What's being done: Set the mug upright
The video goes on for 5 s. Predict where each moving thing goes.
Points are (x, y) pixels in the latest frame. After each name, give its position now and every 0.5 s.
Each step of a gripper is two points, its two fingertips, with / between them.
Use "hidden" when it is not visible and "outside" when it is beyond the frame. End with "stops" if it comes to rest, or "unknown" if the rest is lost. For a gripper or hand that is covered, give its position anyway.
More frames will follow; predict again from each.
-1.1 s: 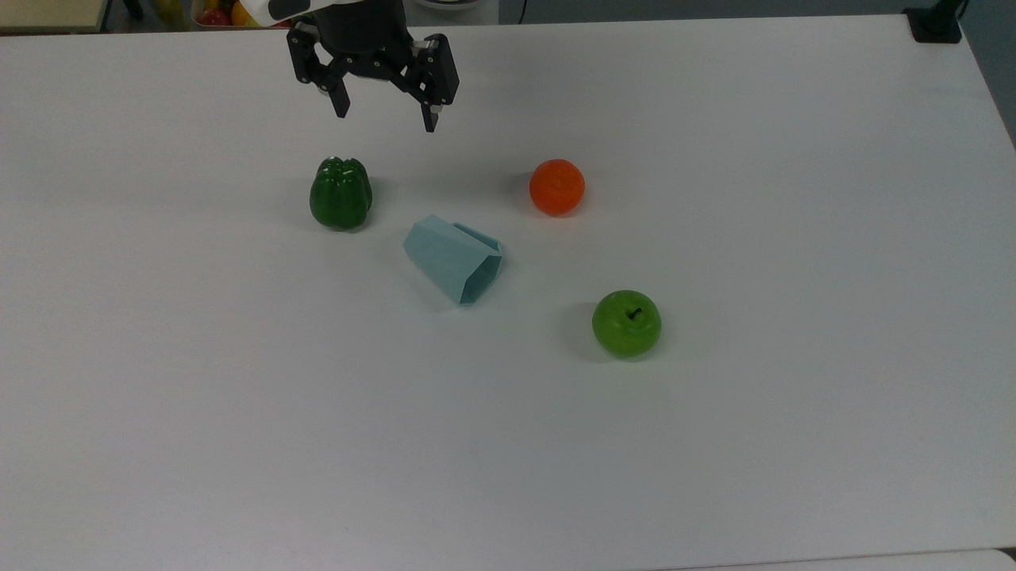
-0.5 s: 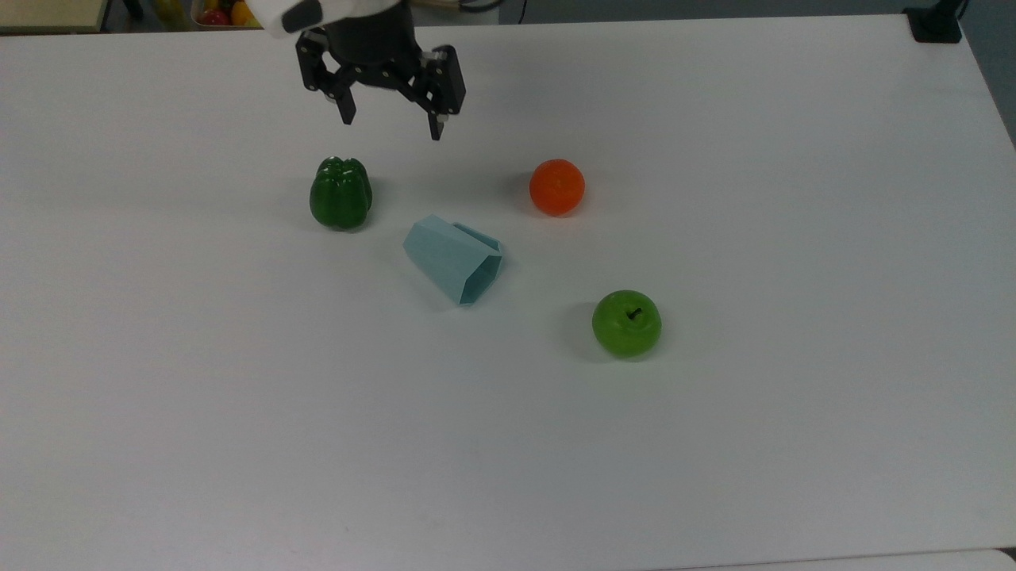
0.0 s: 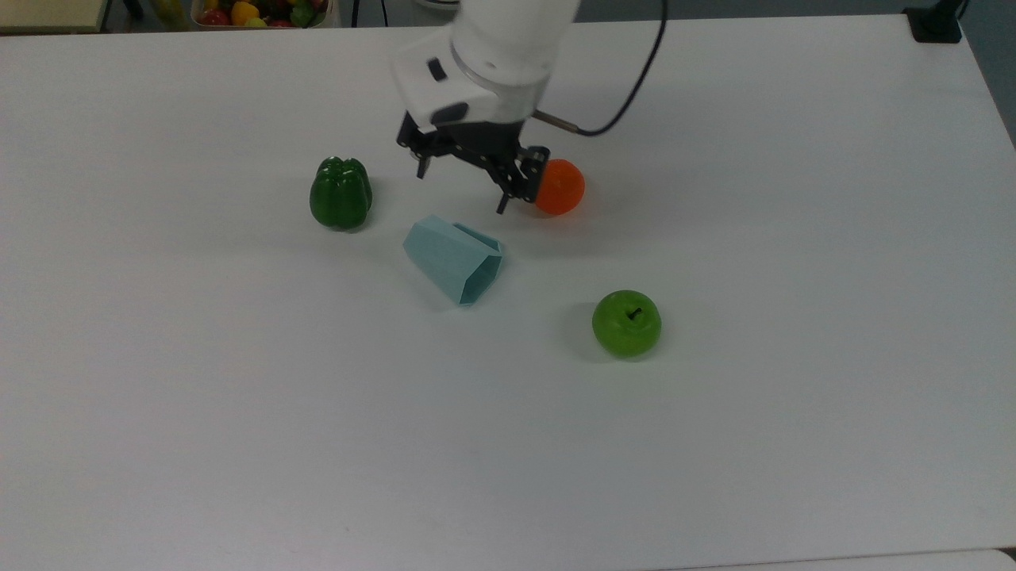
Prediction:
light blue hexagonal mug: (454, 260) (454, 260) (454, 260) (450, 258) (454, 253) (476, 254) (479, 269) (478, 290) (474, 299) stops
gripper: (423, 172)/(496, 205) (445, 204)/(508, 246) (437, 214)/(491, 263) (433, 227)/(483, 274) (431, 247)/(448, 260) (439, 249)/(444, 253) (434, 264)/(440, 267) (442, 292)/(448, 294) (417, 283)/(451, 301) (379, 256)/(443, 294) (376, 157)/(447, 187)

